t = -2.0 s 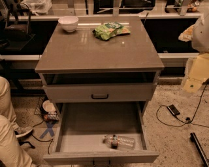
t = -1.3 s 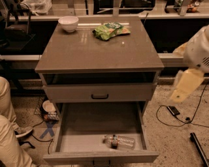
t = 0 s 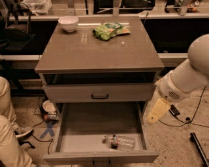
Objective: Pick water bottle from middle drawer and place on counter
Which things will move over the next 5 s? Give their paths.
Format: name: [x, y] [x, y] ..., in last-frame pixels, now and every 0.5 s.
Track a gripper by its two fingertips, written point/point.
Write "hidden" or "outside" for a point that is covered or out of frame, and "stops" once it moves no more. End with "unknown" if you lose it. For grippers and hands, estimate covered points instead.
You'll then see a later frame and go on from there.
robot gripper with yellow fingers: [148, 123]/[156, 84] [139, 131]/[149, 97] [135, 134]/[145, 103] [128, 136]/[135, 107] [120, 138]/[125, 111] [121, 139]/[125, 112] [121, 141]/[124, 112] [121, 143]/[123, 114] [120, 146]/[122, 117] [119, 147]/[120, 121] [118, 144]/[119, 128]

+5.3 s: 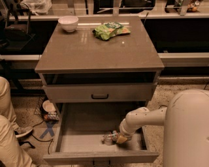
clear plastic water bottle: [117, 137] [119, 133] [125, 124] [131, 115] [134, 113] [138, 103] [141, 94] [144, 87] [148, 78] [150, 64] [148, 52]
robot gripper with yellow fingers: [118, 143]/[118, 133] [120, 138]/[122, 128] [127, 130]/[128, 118] [133, 121]/[134, 109] [135, 119]/[136, 106] [141, 109]/[141, 95] [145, 101]/[145, 86] [148, 94]/[148, 78] [151, 86]/[152, 69] [151, 72]/[152, 54] [150, 60]/[149, 43]

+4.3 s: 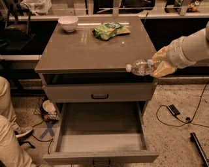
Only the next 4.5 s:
clear plastic water bottle: [150, 68] [149, 56] [142, 50] [132, 47] [124, 46] [118, 47] [115, 47] [113, 46] [114, 46] [116, 47]
robot gripper with yellow fingers: [152, 75]/[153, 58] [150, 64]/[150, 47] [143, 58]/[143, 41] [134, 54]/[133, 38] [126, 53]/[125, 38] [120, 53]/[119, 38] [117, 53]/[116, 38] [116, 53]/[114, 38] [118, 54]/[115, 32] [121, 58]/[118, 24]

